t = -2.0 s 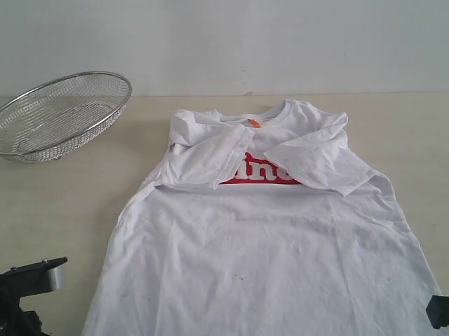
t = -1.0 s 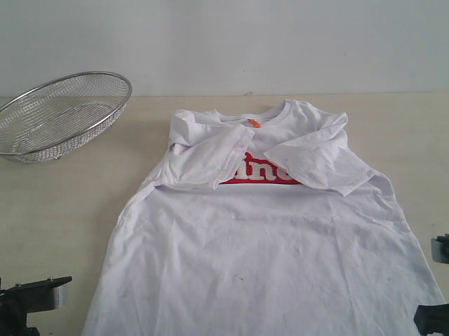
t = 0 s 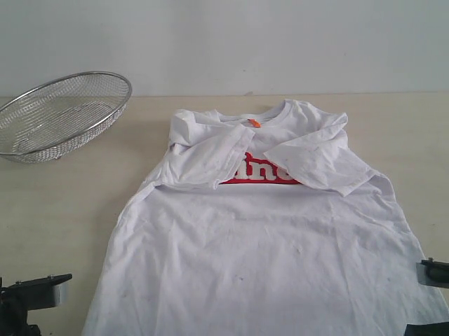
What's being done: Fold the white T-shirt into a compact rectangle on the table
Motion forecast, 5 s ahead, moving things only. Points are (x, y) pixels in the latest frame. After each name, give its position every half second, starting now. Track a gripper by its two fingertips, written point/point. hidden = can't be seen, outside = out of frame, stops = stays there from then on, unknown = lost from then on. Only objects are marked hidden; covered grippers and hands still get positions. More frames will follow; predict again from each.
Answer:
white T-shirt: (262, 242) (262, 242) (262, 242) (262, 241) (262, 241) (262, 240) (264, 226) (265, 211) (258, 191) (260, 176) (261, 166)
robot's left gripper: outside outside outside outside outside outside (107, 325)/(110, 326) (141, 213)/(144, 213) (128, 146)/(131, 146) (151, 111)/(153, 110) (157, 98)/(159, 97)
robot's right gripper: outside outside outside outside outside outside (398, 322)/(398, 322) (371, 229)/(371, 229) (358, 159)/(358, 159) (352, 126)/(352, 126) (351, 101)/(351, 101)

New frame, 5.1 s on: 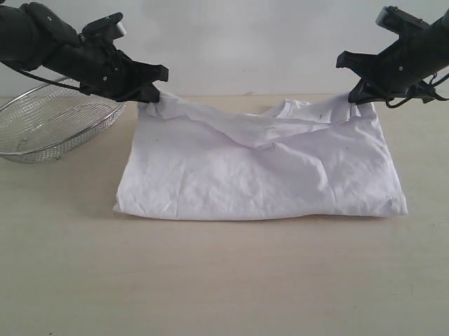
robot's left gripper: (154, 96)/(157, 96) (151, 93)/(154, 93) (144, 92)/(161, 89) (147, 69)/(151, 68) (152, 77)/(154, 76) (172, 112)/(174, 112) (178, 139)/(180, 139) (179, 140)/(181, 140) (177, 121)/(179, 121) (154, 110)/(156, 111) (173, 133)/(174, 133)
robot's right gripper: (351, 99)/(351, 99) (346, 98)/(346, 98) (337, 98)/(350, 104) (344, 85)/(352, 89) (342, 90)/(350, 93) (264, 119)/(264, 119) (267, 135)/(267, 135) (269, 76)/(269, 76) (258, 116)/(258, 116) (221, 98)/(221, 98) (237, 117)/(237, 117)

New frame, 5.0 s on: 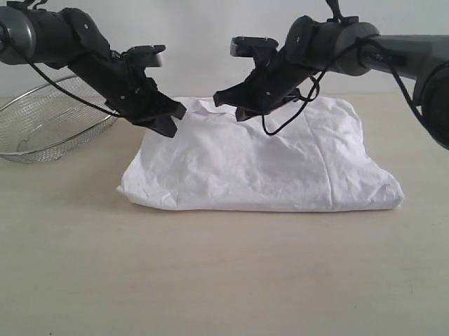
white T-shirt: (258, 158) (258, 158) (258, 159) (259, 169) (260, 185) (258, 196) stops
robot's left gripper: (173, 133)/(174, 133) (194, 167)/(195, 167) (182, 193)/(184, 194) (174, 210)/(176, 211) (159, 241)/(161, 241) (152, 179)/(154, 179) (168, 151)/(170, 152) (159, 126)/(161, 127) (154, 64)/(156, 65) (146, 135)/(148, 135) (126, 178)/(128, 178)
robot's right gripper: (237, 117)/(237, 117) (265, 152)/(265, 152) (274, 178)/(274, 178) (280, 193)/(280, 193) (283, 231)/(283, 231) (283, 187)/(283, 187) (302, 190)/(302, 190) (301, 188)/(301, 188) (300, 179)/(300, 179) (255, 148)/(255, 148) (188, 131)/(188, 131)

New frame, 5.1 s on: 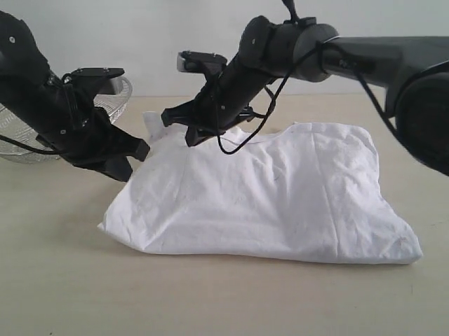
robot's left gripper: (125, 176)/(127, 177) (125, 167)/(128, 168) (125, 167)/(128, 167) (126, 167)/(128, 168) (125, 165)/(127, 165) (125, 194)/(127, 195) (141, 222)/(143, 221) (142, 220)/(144, 218) stops
robot's right gripper: (187, 140)/(187, 140) (197, 166)/(197, 166) (205, 132)/(205, 132) (230, 97)/(230, 97) (245, 108)/(245, 108) (318, 155)/(318, 155) (374, 253)/(402, 282) (386, 231)/(424, 281) (375, 235)/(414, 287) (354, 242)/(394, 290) (358, 226)/(398, 272)

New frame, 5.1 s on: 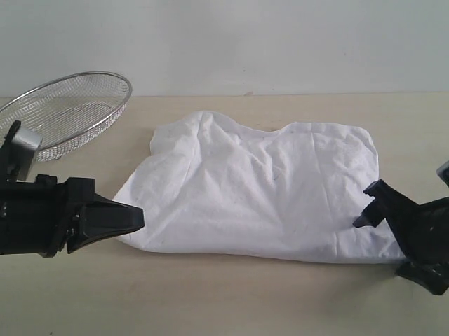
white T-shirt: (258, 192) (254, 192) (254, 192) (254, 192) (254, 193) (254, 201) (254, 209) (252, 236) (247, 256) (246, 259) (238, 257)
robot's left gripper: (141, 218)/(143, 217) (134, 223)/(136, 222) (111, 225)/(114, 225) (101, 246)/(135, 236) (110, 239)/(145, 222) (128, 233)/(131, 231) (119, 250)/(122, 249) (101, 301)/(104, 300) (91, 333)/(94, 332) (91, 326)/(97, 324) (85, 305)/(111, 299)
robot's right gripper: (357, 224)/(396, 269) (371, 248)/(372, 249) (369, 248)/(370, 248) (371, 246)/(371, 246) (372, 246)/(373, 246) (373, 245)/(373, 245) (386, 263)/(386, 264) (394, 285)/(394, 285) (401, 312)/(401, 312) (404, 311)/(405, 312) (404, 308)/(404, 308)

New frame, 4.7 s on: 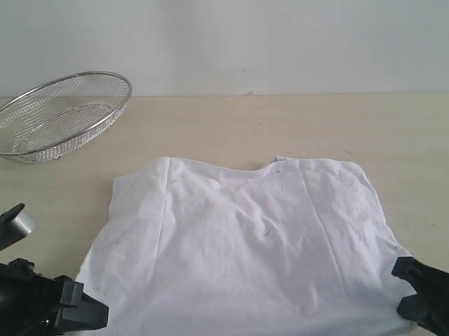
white T-shirt: (246, 259) (234, 256) (222, 253) (210, 251) (198, 251) (187, 252) (164, 257) (149, 262) (144, 265) stops
robot's left gripper: (84, 321)/(109, 316) (98, 252)/(120, 245) (88, 231)/(91, 231) (87, 230)/(90, 229) (87, 230)/(90, 229) (86, 226)/(89, 226) (85, 225)/(88, 225) (72, 213)/(75, 212) (68, 223)/(71, 223) stops
robot's right gripper: (404, 308)/(404, 308) (404, 308)/(404, 308) (363, 248)/(363, 248) (326, 215)/(327, 215) (315, 214)/(315, 214) (267, 194)/(268, 194) (164, 218)/(164, 218) (91, 246)/(91, 246) (65, 280)/(90, 278) (74, 246)/(132, 245) (198, 231)/(242, 244)

